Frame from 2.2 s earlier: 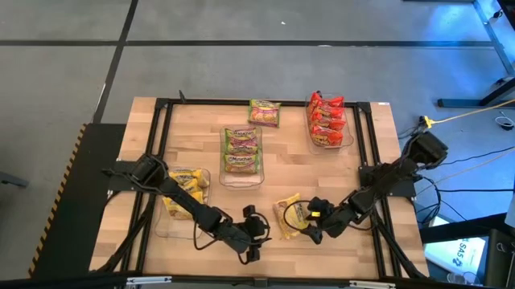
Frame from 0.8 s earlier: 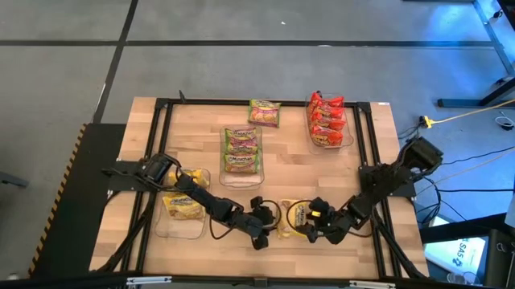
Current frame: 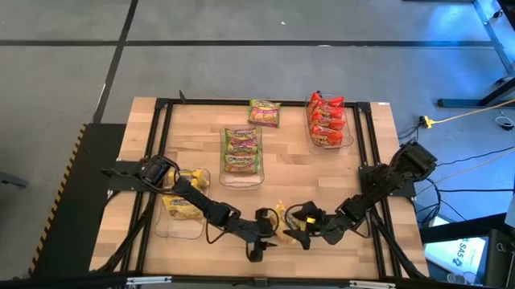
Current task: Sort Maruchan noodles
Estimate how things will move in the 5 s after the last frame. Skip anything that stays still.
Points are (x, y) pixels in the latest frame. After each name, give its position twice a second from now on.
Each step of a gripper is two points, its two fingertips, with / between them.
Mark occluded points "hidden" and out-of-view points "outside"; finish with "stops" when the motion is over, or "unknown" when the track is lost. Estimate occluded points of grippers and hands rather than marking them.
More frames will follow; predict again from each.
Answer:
yellow Maruchan noodle packet: (288, 222) (286, 223) (286, 223) (287, 224) (288, 225) (289, 225) (290, 225) (290, 225) (287, 227) (272, 230) (236, 226)
robot's left gripper: (278, 236)/(277, 245) (279, 232)/(279, 241) (278, 232)/(277, 242) (283, 231)/(282, 241) (287, 213)/(286, 226) (281, 216)/(279, 228) (280, 212)/(280, 223) (280, 216)/(279, 228) (278, 220)/(278, 226) (267, 226)/(267, 232) (243, 231)/(243, 238)
robot's right gripper: (282, 230)/(287, 217) (281, 228)/(283, 220) (281, 227)/(282, 222) (282, 227)/(282, 222) (282, 227)/(282, 222) (281, 225)/(282, 220) (281, 225)/(282, 221) (281, 226)/(282, 222) (281, 229)/(282, 220) (293, 238)/(292, 223) (297, 233)/(296, 218)

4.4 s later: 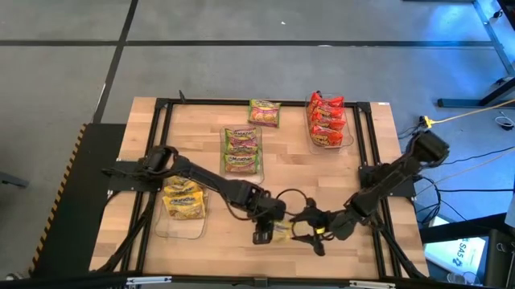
yellow Maruchan noodle packet: (279, 230) (243, 227) (208, 224) (189, 217) (185, 220) stops
robot's left gripper: (271, 224)/(270, 229) (253, 233)/(252, 239) (201, 222)/(202, 230) (173, 217)/(176, 223) (177, 215)/(179, 222) (179, 214)/(182, 223) (182, 213)/(185, 223) (214, 203)/(218, 214) (231, 197)/(234, 207) (236, 190)/(240, 199) (237, 192)/(241, 201)
robot's right gripper: (289, 237)/(288, 223) (297, 232)/(296, 218) (296, 232)/(296, 217) (293, 228)/(294, 214) (292, 227)/(293, 213) (293, 227)/(293, 213) (294, 229)/(294, 215) (283, 201)/(286, 191) (278, 142)/(278, 141) (266, 109)/(266, 109) (266, 111)/(266, 111)

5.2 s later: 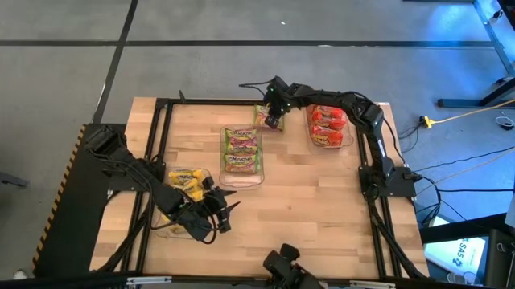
green and pink Maruchan noodle packet: (269, 118) (275, 126) (271, 122) (277, 128) (283, 134) (285, 149) (287, 165) (288, 181) (290, 204) (287, 210) (289, 211)
robot's left gripper: (237, 192)/(241, 201) (238, 196)/(241, 205) (237, 196)/(241, 205) (238, 196)/(241, 205) (238, 196)/(241, 205) (238, 200)/(240, 209) (238, 200)/(241, 209) (239, 204)/(241, 213) (245, 208)/(247, 217) (266, 219)/(267, 229) (282, 219)/(284, 228)
robot's right gripper: (270, 117)/(271, 117) (276, 124)/(276, 124) (271, 118)/(271, 118) (265, 116)/(265, 116) (278, 130)/(278, 130) (281, 140)/(281, 139) (283, 153)/(283, 152) (280, 178)/(280, 178) (280, 200)/(280, 200) (292, 208)/(292, 207) (305, 202)/(305, 201)

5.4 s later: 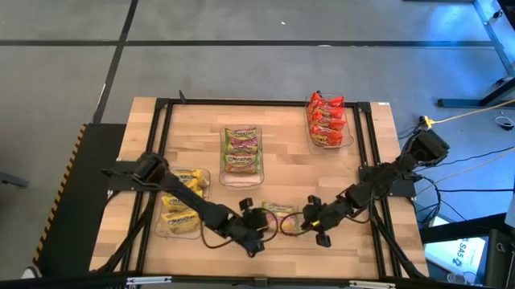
green and pink Maruchan noodle packet: (281, 218) (281, 218) (280, 218) (280, 219) (279, 221) (278, 223) (262, 226) (250, 199) (243, 166) (242, 171) (241, 174)
robot's left gripper: (266, 218)/(269, 227) (274, 230)/(276, 240) (273, 229)/(275, 237) (273, 228)/(275, 237) (273, 227)/(275, 235) (263, 227)/(265, 237) (232, 232)/(233, 243) (223, 236)/(224, 247) (225, 234)/(226, 245) stops
robot's right gripper: (300, 228)/(300, 227) (289, 209)/(289, 204) (283, 213)/(285, 200) (280, 220)/(282, 209) (279, 223)/(279, 215) (277, 222)/(277, 218) (268, 221)/(267, 218) (243, 202)/(243, 197) (243, 165)/(243, 160) (245, 175)/(244, 167) (253, 184)/(251, 168)

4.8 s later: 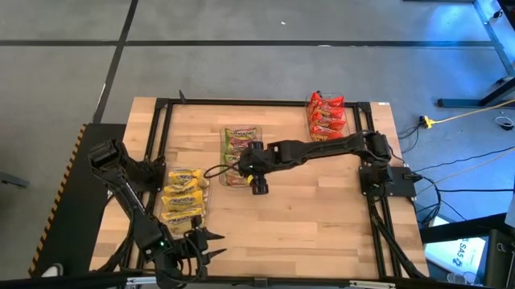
robot's left gripper: (225, 238)/(227, 249) (232, 232)/(233, 241) (241, 215)/(241, 216) (226, 178)/(226, 178) (208, 165)/(208, 165) (201, 156)/(201, 156) stops
robot's right gripper: (247, 179)/(246, 164) (272, 188)/(270, 174) (299, 187)/(298, 180) (308, 180)/(308, 180) (308, 178)/(308, 177) (315, 172)/(315, 172) (321, 160)/(321, 160) (325, 161)/(325, 161) (322, 155)/(322, 155) stops

